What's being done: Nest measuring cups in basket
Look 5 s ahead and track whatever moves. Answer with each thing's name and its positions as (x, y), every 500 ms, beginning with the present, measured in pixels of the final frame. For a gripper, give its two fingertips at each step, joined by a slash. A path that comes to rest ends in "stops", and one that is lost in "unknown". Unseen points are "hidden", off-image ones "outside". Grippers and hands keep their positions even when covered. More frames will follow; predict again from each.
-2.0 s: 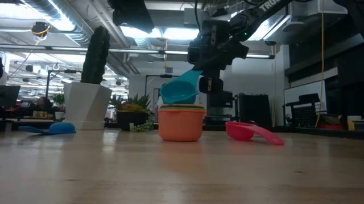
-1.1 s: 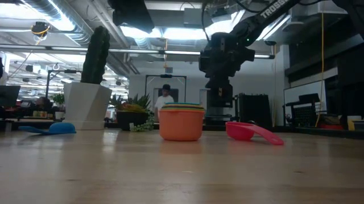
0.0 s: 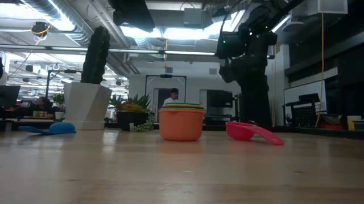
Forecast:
pink-red measuring cup: (250, 132) (250, 132) (250, 132) (250, 127) (249, 114) (213, 69) (200, 75) (197, 90) (195, 100) (193, 105) (192, 108)
robot's left gripper: (152, 32)/(154, 28) (153, 31)/(154, 28) (153, 31)/(154, 28) (153, 31)/(155, 28) (136, 6)/(137, 2) (121, 25)/(120, 20) (124, 26)/(123, 21) stops
robot's right gripper: (246, 116)/(249, 119) (244, 125)/(246, 128) (246, 134)/(248, 137) (244, 137)/(245, 138) (239, 120)/(239, 120) (202, 71)/(202, 71) (187, 76)/(187, 76) (186, 97)/(185, 97) (183, 95)/(180, 95) (197, 83)/(192, 83) (237, 98)/(228, 101)

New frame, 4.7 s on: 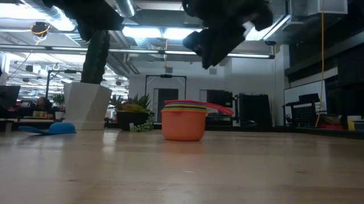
robot's left gripper: (123, 27)/(123, 21) (123, 27)/(123, 21) (123, 27)/(123, 21) (123, 27)/(123, 21) (124, 28)/(123, 22) (132, 38)/(133, 28) (125, 21)/(123, 13) (68, 74)/(57, 74) (39, 99)/(21, 104) (34, 116)/(18, 123) (39, 123)/(25, 131)
robot's right gripper: (213, 73)/(206, 75) (240, 123)/(232, 124) (214, 124)/(210, 124) (212, 116)/(209, 115) (231, 76)/(227, 77) (245, 86)/(242, 87) (240, 95)/(237, 96) (237, 94)/(235, 95) stops

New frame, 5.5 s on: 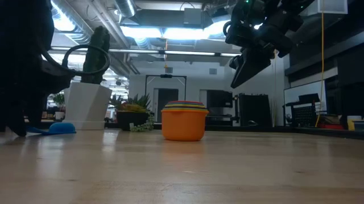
blue measuring cup: (53, 129) (57, 129) (76, 119) (127, 84) (159, 67) (185, 56) (185, 64) (185, 73) (185, 71) (186, 76) (187, 77)
robot's left gripper: (37, 126)/(24, 134) (36, 129)/(33, 131) (59, 114)/(59, 114) (115, 35)/(115, 35) outside (173, 23)/(173, 23) (174, 41)/(174, 40) (173, 42)/(173, 41) (172, 38)/(172, 38) (172, 45)/(172, 43) (173, 46)/(173, 45)
robot's right gripper: (235, 92)/(233, 94) (235, 92)/(233, 94) (236, 93)/(233, 94) (242, 81)/(239, 83) (233, 74)/(230, 76) (232, 74)/(229, 75) (231, 75)/(228, 77) (231, 75)/(228, 77) (231, 75)/(228, 77) (231, 75)/(228, 77) (218, 61)/(214, 64)

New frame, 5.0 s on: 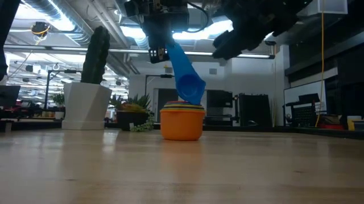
blue measuring cup: (187, 77) (187, 77) (187, 78) (187, 79) (187, 79) (183, 71) (182, 75) (182, 81) (181, 89) (176, 97) (172, 105)
robot's left gripper: (173, 46)/(173, 45) (173, 47)/(173, 45) (173, 48)/(173, 47) (173, 50)/(173, 49) (173, 52)/(173, 47) (157, 26)/(157, 22) (150, 21)/(149, 18) (149, 18)/(148, 15) (149, 18)/(149, 16) (149, 18)/(148, 15) (147, 24)/(147, 22)
robot's right gripper: (218, 61)/(214, 64) (202, 75)/(198, 77) (190, 62)/(189, 64) (180, 77)/(180, 80) (179, 77)/(179, 77) (175, 67)/(175, 67) (173, 78)/(173, 78) (174, 80)/(174, 81) (174, 80)/(174, 84) (180, 78)/(181, 83) (197, 94)/(197, 98)

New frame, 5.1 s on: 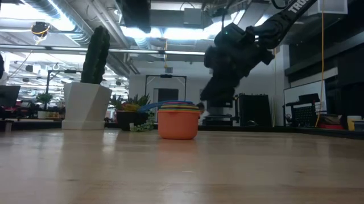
teal measuring cup: (180, 113) (180, 113) (180, 113) (180, 113) (180, 113) (182, 113) (187, 112) (192, 112) stops
pink-red measuring cup: (180, 109) (180, 109) (180, 109) (180, 109) (180, 109) (182, 109) (187, 109) (193, 108) stops
blue measuring cup: (171, 107) (175, 107) (178, 107) (181, 107) (181, 107) (183, 107) (188, 106) (194, 105) (191, 104) stops
orange measuring cup: (179, 124) (179, 124) (179, 124) (179, 124) (179, 124) (180, 124) (183, 124) (187, 124) stops
yellow measuring cup: (179, 116) (179, 116) (179, 116) (179, 116) (179, 116) (181, 116) (186, 115) (191, 115) stops
dark gray-purple measuring cup: (179, 120) (179, 120) (179, 120) (179, 120) (179, 120) (181, 120) (185, 119) (189, 119) stops
robot's left gripper: (148, 33)/(148, 30) (147, 93)/(147, 93) (155, 108)/(155, 108) (183, 105)/(183, 105) (167, 106)/(167, 106) (175, 117)/(175, 117) (197, 119)/(197, 119) (215, 107)/(215, 107) (217, 72)/(218, 72) (177, 71)/(177, 71) (181, 76)/(181, 76)
robot's right gripper: (201, 102)/(201, 105) (207, 113)/(208, 115) (207, 113)/(208, 115) (209, 114)/(209, 116) (217, 116)/(217, 118) (253, 86)/(252, 88) (273, 68)/(272, 69) (268, 84)/(267, 86) (260, 80)/(258, 83) (241, 89)/(240, 92) (227, 115)/(227, 118)

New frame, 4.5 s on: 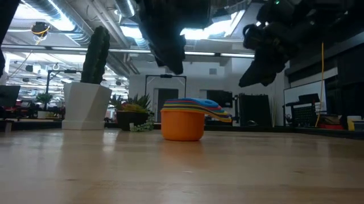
blue measuring cup: (191, 104) (191, 104) (195, 105) (197, 105) stops
robot's left gripper: (177, 71)/(177, 71) (181, 76)/(181, 76) (188, 104)/(188, 104) (195, 103)/(195, 103) (193, 105)/(193, 105) (201, 123)/(201, 123) (205, 117)/(205, 117) (188, 69)/(188, 69) (155, 20)/(154, 20) (134, 43)/(134, 43) (129, 53)/(128, 53)
robot's right gripper: (241, 89)/(240, 92) (227, 115)/(227, 118) (219, 133)/(219, 135) (215, 132)/(215, 134) (215, 132)/(215, 134) (216, 131)/(215, 134) (218, 131)/(217, 134) (224, 105)/(223, 108) (218, 93)/(217, 96) (217, 87)/(216, 91) (216, 84)/(214, 88)

